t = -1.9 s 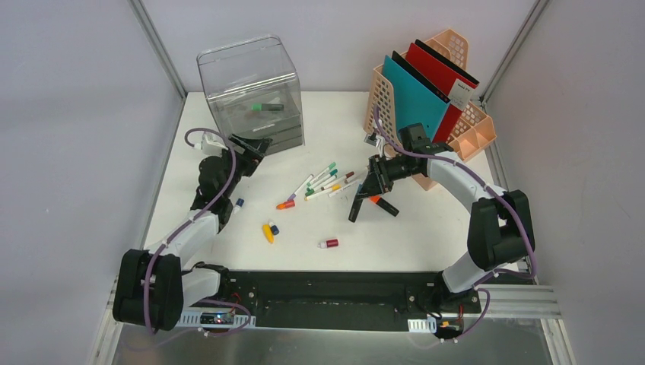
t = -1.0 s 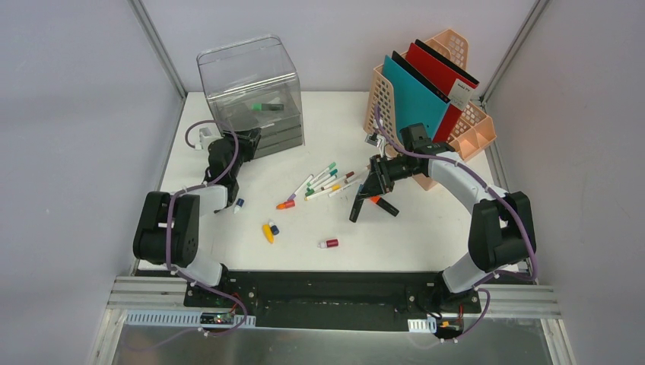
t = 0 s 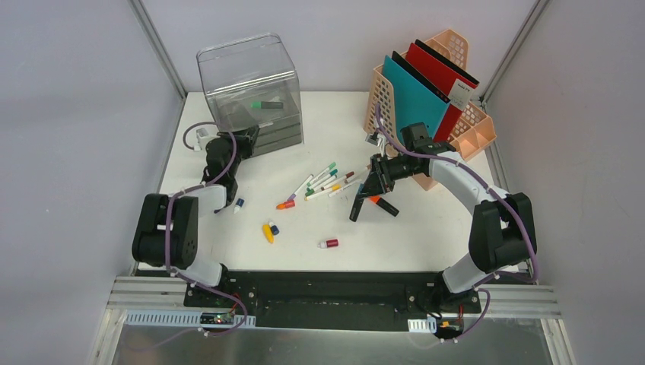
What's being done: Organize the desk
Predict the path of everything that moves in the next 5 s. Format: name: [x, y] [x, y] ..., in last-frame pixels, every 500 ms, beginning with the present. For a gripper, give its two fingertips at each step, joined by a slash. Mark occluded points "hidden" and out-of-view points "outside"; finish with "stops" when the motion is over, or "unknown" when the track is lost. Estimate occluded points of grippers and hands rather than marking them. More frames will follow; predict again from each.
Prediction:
black highlighter with blue cap: [357, 204] [351, 181] [318, 141] [291, 109] [281, 99] [278, 98] [279, 115] [271, 113] [271, 106] [274, 112] [274, 117]
clear organizer lid: [248, 82] [246, 80] [245, 77] [244, 74] [243, 70] [243, 67] stops
robot's left gripper: [256, 126]/[256, 126] [249, 125]/[249, 125] [247, 116]/[247, 116] [247, 109]/[247, 109] [245, 100]/[245, 100] [244, 95]/[244, 95] [243, 93]/[243, 93] [242, 92]/[242, 92] stops
robot's right gripper: [357, 197]/[358, 195] [354, 182]/[355, 181] [314, 126]/[316, 126] [296, 101]/[298, 102] [285, 91]/[287, 94] [283, 84]/[285, 87] [283, 112]/[285, 114] [272, 108]/[274, 107] [275, 102]/[276, 100] [275, 105]/[278, 103] [270, 116]/[278, 108]

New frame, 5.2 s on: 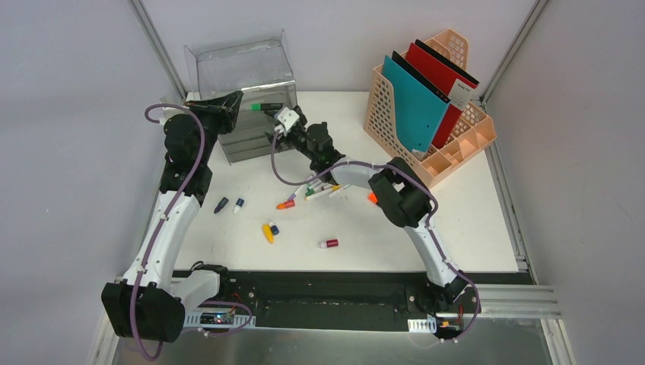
black highlighter with orange cap: [383, 204] [383, 204] [383, 204] [383, 204] [383, 204] [383, 204] [383, 204] [382, 202] [379, 197] hidden [265, 119]
robot's right gripper: [266, 131]/[282, 112] [270, 135]/[288, 114] [274, 161]/[287, 135] [308, 175]/[312, 150] [355, 189]/[366, 166] [373, 206]/[384, 186] [380, 209]/[385, 200] [381, 206]/[384, 202] [377, 198]/[380, 193] [330, 169]/[330, 162] [282, 140]/[280, 133]

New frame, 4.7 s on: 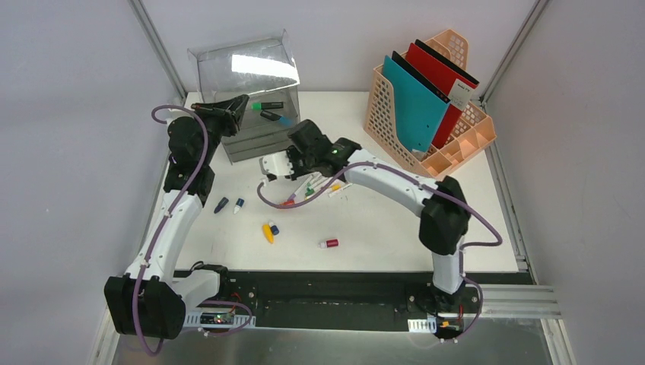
black highlighter with orange cap: hidden [265, 119] [266, 103] stops
clear organizer lid: [245, 67] [246, 66] [247, 66] [247, 66] [247, 66] [247, 66] [248, 77] stops
robot's left gripper: [245, 96]/[245, 96] [247, 95]/[247, 95] [248, 95]/[248, 95] [248, 95]/[248, 95] [248, 95]/[248, 95] [248, 95]/[248, 95] [254, 114]/[254, 114] [260, 146]/[262, 141] [263, 160]/[269, 147] [266, 150]/[268, 139] [265, 136]/[265, 133]
robot's right gripper: [303, 160]/[301, 153] [268, 124]/[266, 117] [265, 108]/[263, 87] [262, 121]/[260, 96] [258, 157]/[250, 132] [287, 180]/[278, 150] [355, 196]/[359, 169] [371, 202]/[376, 178] [373, 207]/[377, 183] stops

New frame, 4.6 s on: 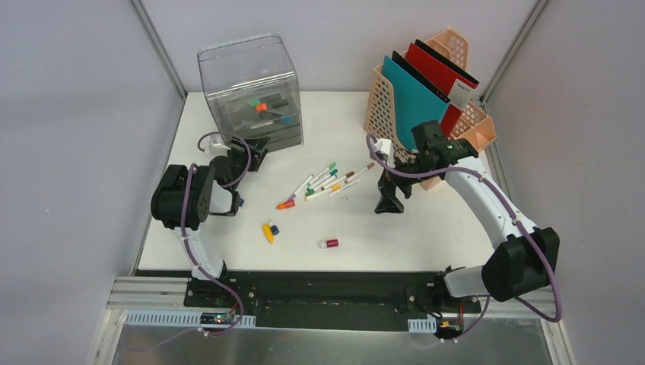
smoky clear organizer drawer: [261, 136] [261, 138] [262, 140] [262, 143] [263, 150] stops
robot's left gripper: [266, 147]/[268, 137] [264, 138]/[264, 135] [262, 133]/[262, 133] [266, 156]/[266, 156] [257, 167]/[263, 156] [250, 186]/[267, 174] [253, 203]/[270, 187] [256, 220]/[274, 207] [260, 227]/[265, 223] [262, 232]/[269, 227] [263, 235]/[270, 231]

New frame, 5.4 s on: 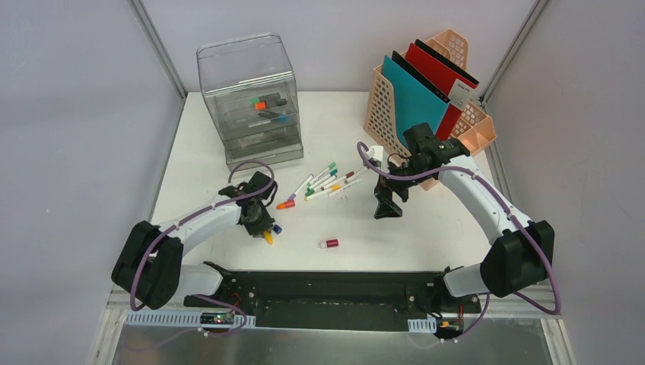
small yellow marker: [267, 235] [262, 228] hidden hidden hidden hidden hidden [275, 146] stops
robot's left gripper: [265, 233]/[268, 232] [262, 225]/[264, 224] [277, 187]/[280, 188] [283, 142]/[285, 144] [279, 130]/[280, 132] [267, 125]/[280, 140] [269, 123]/[293, 137] [277, 158]/[298, 170] [276, 158]/[297, 168] [268, 151]/[292, 162] [266, 150]/[290, 161]
robot's right gripper: [375, 216]/[376, 192] [375, 217]/[376, 192] [374, 217]/[376, 192] [375, 218]/[376, 193] [375, 218]/[376, 193] [375, 218]/[376, 193] [375, 218]/[376, 193] [370, 225]/[369, 201] [356, 237]/[352, 211] [340, 254]/[335, 226] [336, 249]/[335, 231]

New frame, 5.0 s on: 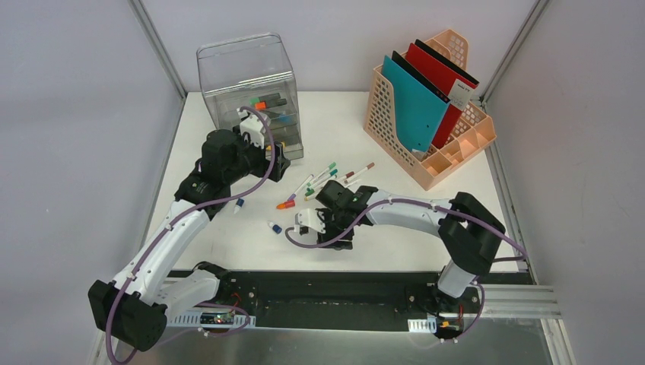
small red bottle with white cap: hidden hidden hidden hidden hidden [345, 227] [352, 210] [359, 190] stops
robot's left gripper: [266, 150]/[290, 161] [266, 150]/[290, 161] [266, 150]/[290, 161] [266, 150]/[290, 161] [265, 150]/[290, 160] [266, 150]/[289, 160] [273, 150]/[296, 162] [296, 156]/[308, 163] [333, 182]/[339, 189] [349, 183]/[355, 187] [353, 179]/[356, 180]
robot's right gripper: [336, 249]/[335, 231] [334, 249]/[333, 238] [333, 247]/[332, 240] [332, 246]/[332, 241] [337, 246]/[337, 242] [351, 233]/[351, 229] [357, 216]/[357, 212] [361, 196]/[361, 193] [357, 193]/[357, 191] stops

